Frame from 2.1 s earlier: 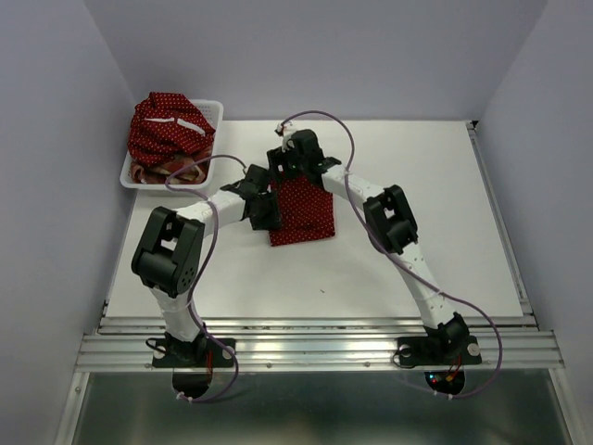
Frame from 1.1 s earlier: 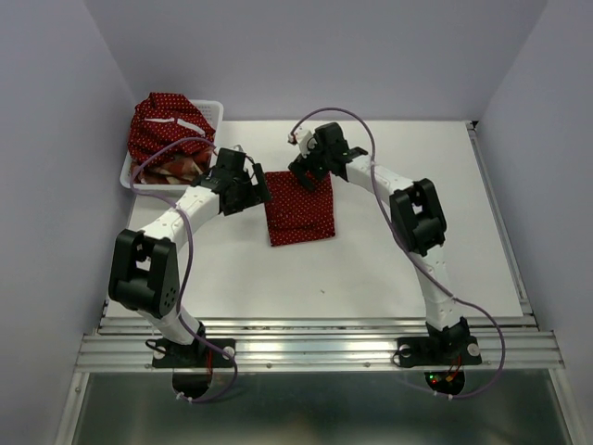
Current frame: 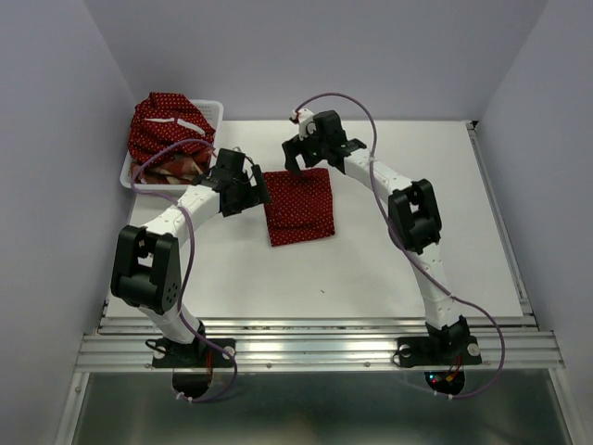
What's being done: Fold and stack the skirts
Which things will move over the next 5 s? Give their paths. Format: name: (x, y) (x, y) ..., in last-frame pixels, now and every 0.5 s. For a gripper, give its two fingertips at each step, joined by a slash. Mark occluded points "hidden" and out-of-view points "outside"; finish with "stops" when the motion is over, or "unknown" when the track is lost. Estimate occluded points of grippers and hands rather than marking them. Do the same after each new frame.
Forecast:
red polka-dot skirt: (300, 207) (300, 207) (299, 210) (297, 227) (296, 235) (296, 235) (299, 233) (315, 222) (371, 186) (402, 162) (418, 145)
robot's left gripper: (242, 210)/(268, 201) (242, 210)/(268, 201) (242, 210)/(269, 200) (243, 209)/(270, 200) (243, 209)/(269, 200) (241, 208)/(268, 199) (241, 208)/(268, 199) (240, 208)/(267, 199) (235, 204)/(262, 194) (234, 190)/(261, 180) (233, 188)/(260, 178)
robot's right gripper: (285, 168)/(304, 153) (282, 171)/(303, 167) (295, 175)/(315, 178) (314, 211)/(335, 216) (317, 225)/(339, 228) (313, 223)/(337, 217) (319, 232)/(333, 226) (336, 220)/(338, 219) (400, 182)/(403, 181) (435, 155)/(437, 155) (446, 149)/(448, 149)

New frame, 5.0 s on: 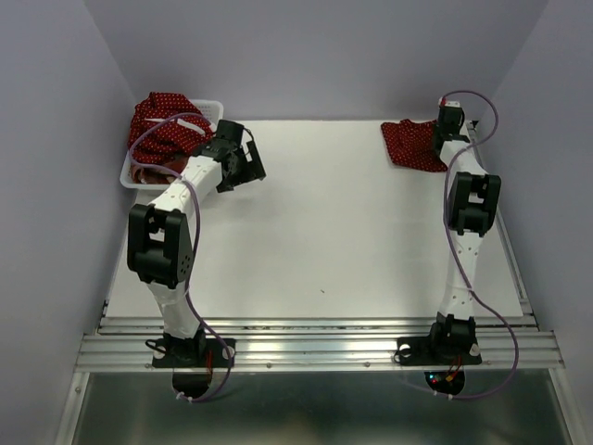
red polka-dot skirt with white lining: (168, 129) (168, 129) (168, 129) (168, 129) (168, 129) (168, 129) (168, 129) (168, 129) (170, 128) (187, 114) (253, 104)
robot's left gripper: (233, 188)/(260, 178) (233, 187)/(260, 177) (235, 179)/(262, 170) (233, 179)/(260, 169) (231, 177)/(258, 168) (229, 175)/(256, 165) (179, 154)/(205, 138) (162, 140)/(185, 123) (175, 138)/(175, 138) (161, 60)/(161, 60) (259, 19)/(259, 19)
robot's right gripper: (446, 149)/(448, 148) (439, 146)/(457, 146) (438, 124)/(467, 125) (418, 130)/(447, 125) (407, 154)/(433, 148) (407, 145)/(434, 141) (416, 127)/(447, 132) (403, 157)/(431, 164) (403, 160)/(432, 166) (419, 154)/(449, 163) (431, 153)/(462, 165)

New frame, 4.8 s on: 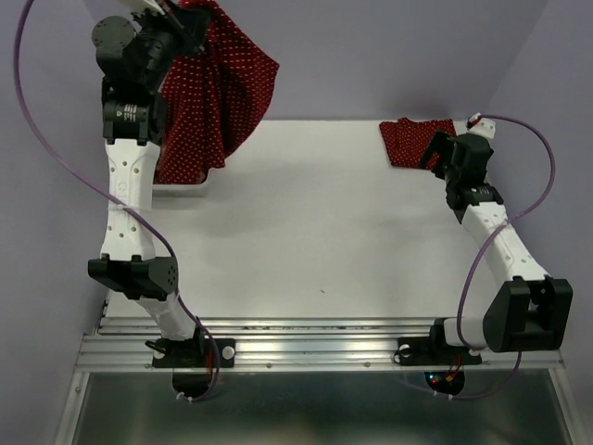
red polka-dot skirt with white lining: (210, 95) (318, 119) (315, 208) (307, 210) (307, 210) (307, 210) (309, 210) (308, 187) (302, 120) (301, 141) (304, 206)
robot's left gripper: (204, 9)/(204, 9) (292, 30)/(292, 30) (274, 224)/(287, 220) (240, 206)/(267, 196) (245, 213)/(271, 202) (249, 214)/(262, 209) (248, 218)/(259, 214) (249, 205)/(249, 205) (221, 102)/(221, 102) (195, 76)/(195, 76) (228, 102)/(228, 102)
robot's right gripper: (429, 152)/(460, 164) (431, 153)/(462, 165) (409, 155)/(439, 164) (342, 147)/(369, 145) (295, 143)/(320, 136) (295, 161)/(314, 155) (309, 158)/(311, 158) (327, 154)/(327, 154) (378, 78)/(378, 78) (420, 68)/(420, 68) (380, 115)/(381, 115)

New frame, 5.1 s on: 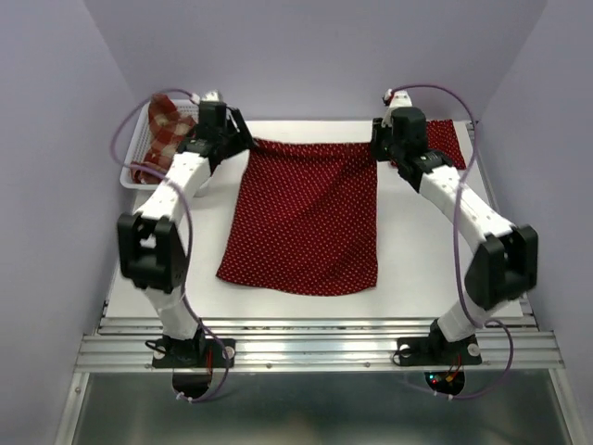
red polka-dot skirt with white lining: (305, 219) (305, 223) (305, 223) (305, 223) (310, 219) (330, 226) (329, 235) stops
robot's left gripper: (230, 150)/(251, 140) (229, 141)/(256, 130) (258, 164)/(284, 157) (269, 168)/(293, 162) (264, 163)/(286, 155) (256, 218)/(280, 207) (243, 209)/(268, 197) (225, 222)/(251, 208) (213, 232)/(237, 215) (214, 235)/(238, 218) (220, 235)/(243, 218)
robot's right gripper: (371, 143)/(381, 142) (364, 143)/(395, 143) (348, 210)/(373, 209) (348, 251)/(373, 252) (357, 231)/(383, 236) (380, 188)/(406, 192) (374, 184)/(400, 181) (315, 251)/(339, 234) (307, 308)/(327, 283) (318, 325)/(335, 302) (339, 314)/(339, 314)

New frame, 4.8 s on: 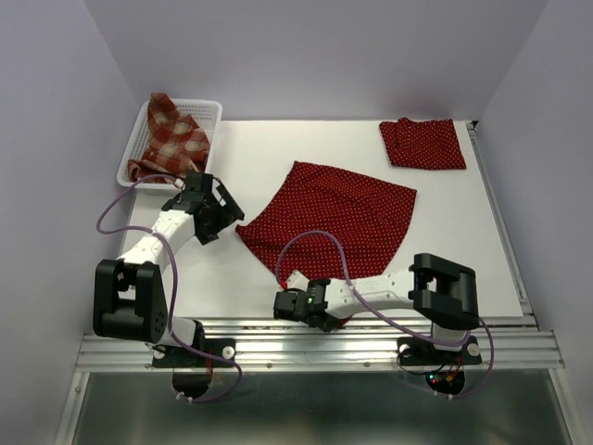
red polka-dot skirt with white lining: (329, 235) (334, 238) (336, 244) (332, 235) (324, 218) (314, 203) (301, 191) (288, 179) (319, 112) (330, 144) (326, 185)
robot's left gripper: (218, 235)/(242, 218) (224, 246)/(247, 229) (235, 269)/(254, 254) (246, 252)/(246, 252) (240, 168)/(240, 168) (241, 156)/(241, 156) (214, 92)/(214, 92) (192, 75)/(192, 75) (246, 60)/(246, 60) (259, 128)/(259, 128) (262, 203)/(262, 203)
robot's right gripper: (334, 318)/(336, 314) (342, 309)/(342, 309) (351, 316)/(351, 316) (352, 313)/(352, 313) (358, 234)/(358, 234) (362, 204)/(362, 204) (395, 121)/(395, 121) (414, 93)/(414, 93) (403, 70)/(403, 70) (403, 140)/(403, 140) (378, 216)/(378, 216)

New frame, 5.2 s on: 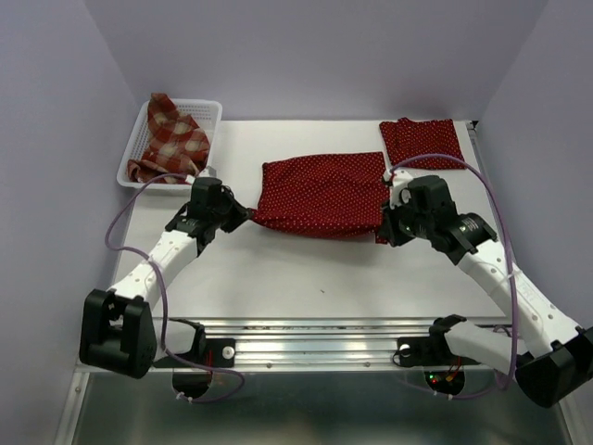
red polka-dot skirt with white lining: (322, 196) (321, 207) (322, 209) (325, 202) (321, 197) (317, 191) (317, 191) (317, 192) (316, 199) (317, 214) (317, 214)
robot's left gripper: (250, 214)/(250, 214) (241, 218)/(241, 218) (249, 186)/(249, 186) (259, 162)/(259, 162) (263, 157)/(263, 157) (252, 158)/(267, 147) (252, 150)/(273, 135) (262, 169)/(285, 159) (250, 208)/(274, 197) (253, 248)/(279, 237) (243, 200)/(271, 196)
robot's right gripper: (377, 232)/(377, 232) (378, 228)/(378, 228) (385, 208)/(385, 208) (389, 188)/(389, 188) (383, 179)/(383, 179) (368, 172)/(389, 163) (358, 158)/(385, 151) (339, 198)/(363, 197) (344, 222)/(368, 222) (359, 246)/(385, 245) (360, 238)/(387, 235)

